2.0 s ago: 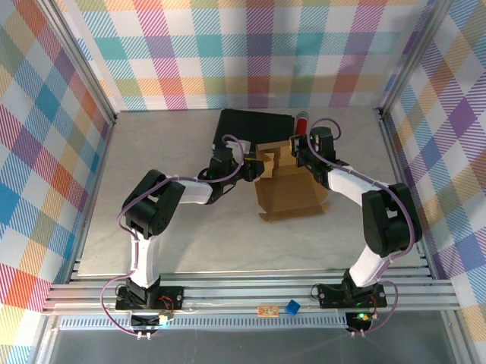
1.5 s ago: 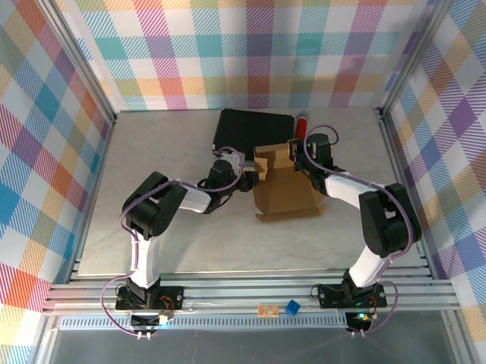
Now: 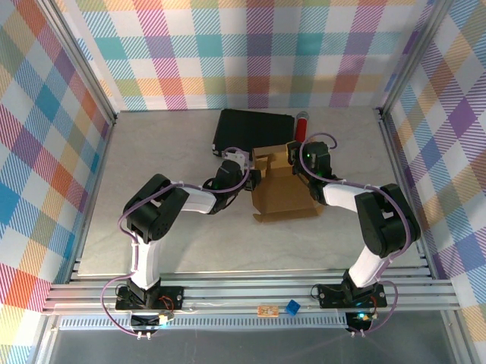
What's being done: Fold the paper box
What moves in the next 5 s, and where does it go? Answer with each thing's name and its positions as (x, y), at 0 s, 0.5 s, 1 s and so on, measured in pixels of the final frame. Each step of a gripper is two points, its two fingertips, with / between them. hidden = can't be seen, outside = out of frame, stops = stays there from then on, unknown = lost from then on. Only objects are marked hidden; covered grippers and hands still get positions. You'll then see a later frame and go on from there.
brown cardboard box: (284, 181) (284, 181) (283, 182) (283, 182) (281, 181) (279, 179) (276, 179) (270, 172) (261, 159) (257, 165) (259, 177)
robot's left gripper: (249, 170)/(258, 171) (251, 169)/(253, 170) (248, 166)/(255, 167) (251, 166)/(254, 166) (245, 163)/(256, 164) (244, 158)/(254, 160) (249, 156)/(249, 156) (239, 155)/(239, 155) (226, 137)/(227, 137) (220, 153)/(221, 153) (222, 157)/(223, 157)
robot's right gripper: (287, 145)/(287, 145) (287, 146)/(287, 146) (288, 146)/(288, 146) (289, 146)/(289, 146) (288, 146)/(288, 146) (287, 144)/(287, 145) (287, 143)/(287, 144) (296, 135)/(298, 150) (311, 117)/(318, 129) (312, 112)/(317, 123) (286, 112)/(291, 122)

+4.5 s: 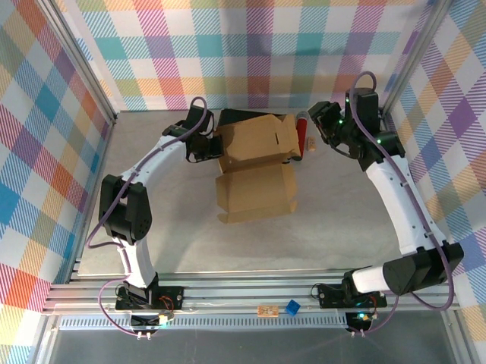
brown cardboard box: (257, 165) (259, 177) (258, 180) (256, 181) (256, 182) (257, 182) (256, 181) (254, 180) stops
robot's right gripper: (311, 112)/(317, 123) (285, 112)/(291, 122) (285, 118)/(291, 128) (279, 128)/(285, 137) (280, 134)/(280, 134) (288, 129)/(295, 142) (292, 171)/(298, 178) (284, 167)/(289, 172) (271, 163)/(277, 167) (267, 149)/(278, 155) (292, 132)/(304, 135)

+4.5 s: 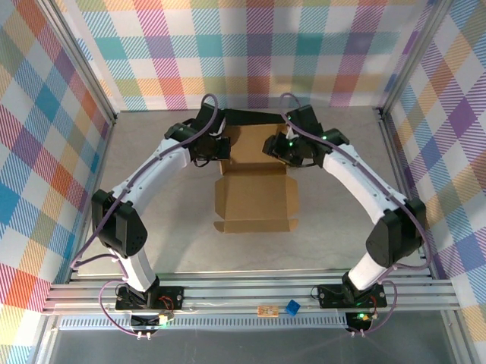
robot's right gripper: (267, 150)/(278, 156) (293, 132)/(304, 134) (296, 145)/(296, 145) (285, 145)/(285, 145) (272, 144)/(273, 144) (288, 107)/(301, 111) (295, 129)/(298, 137) (293, 134)/(295, 140) (283, 139)/(287, 143) (278, 145)/(285, 146) (279, 148)/(290, 148)

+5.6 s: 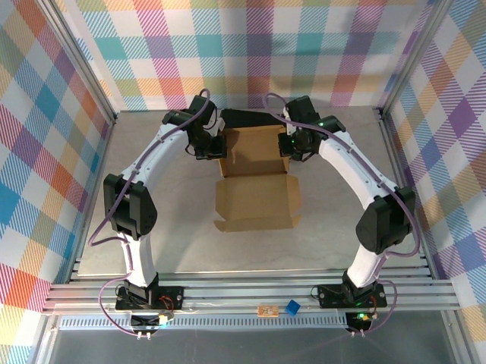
brown cardboard box: (256, 178) (257, 178) (257, 178) (259, 174) (253, 174) (252, 176) (253, 177) (253, 178) (251, 179) (251, 180) (248, 186)
robot's left gripper: (224, 157)/(224, 157) (224, 158)/(225, 157) (223, 158)/(224, 158) (224, 152)/(224, 152) (219, 152)/(219, 152) (216, 157)/(222, 157) (212, 156)/(225, 155) (215, 162)/(225, 162) (222, 165)/(222, 165) stops
robot's right gripper: (285, 148)/(285, 148) (286, 148)/(287, 148) (284, 148)/(285, 148) (287, 142)/(288, 141) (285, 144)/(285, 144) (285, 147)/(286, 147) (286, 148)/(287, 148) (285, 149)/(286, 149) (284, 151)/(285, 151) (287, 155)/(287, 155) (272, 148)/(289, 146)

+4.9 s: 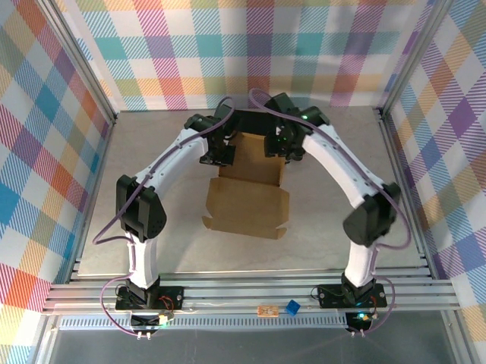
brown cardboard box: (249, 185) (244, 190) (239, 195) (239, 195) (240, 195) (241, 190) (250, 174) (258, 163) (262, 161) (248, 162) (259, 179)
robot's left gripper: (219, 162)/(220, 162) (218, 168)/(219, 168) (218, 167)/(218, 167) (218, 167)/(218, 167) (219, 166)/(220, 166) (219, 164)/(225, 166) (196, 134)/(215, 131) (207, 178)/(224, 174) (224, 176)/(226, 176) (227, 160)/(227, 160) (234, 164)/(234, 164)
robot's right gripper: (272, 151)/(288, 150) (274, 156)/(286, 151) (274, 165)/(287, 162) (279, 171)/(293, 173) (277, 184)/(287, 189) (279, 188)/(279, 188) (288, 186)/(288, 186) (291, 184)/(291, 184) (291, 188)/(291, 188) (290, 163)/(301, 178) (283, 149)/(295, 146)

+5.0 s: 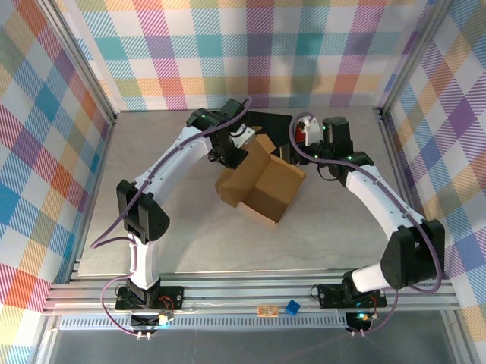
brown cardboard box: (259, 179) (261, 182) (256, 176) (250, 171) (247, 168) (245, 167) (244, 167) (246, 171) (248, 172) (248, 175) (248, 176)
robot's left gripper: (234, 164)/(234, 164) (236, 165)/(236, 165) (234, 164)/(235, 165) (194, 130)/(210, 126) (192, 157)/(208, 153) (181, 138)/(192, 130) (200, 139)/(205, 127) (209, 160)/(212, 146) (186, 147)/(193, 134) (196, 161)/(209, 160) (193, 154)/(208, 152)
robot's right gripper: (282, 149)/(294, 146) (269, 149)/(276, 139) (264, 147)/(264, 147) (273, 146)/(273, 146) (276, 145)/(276, 145) (275, 146)/(275, 146) (271, 146)/(271, 146) stops

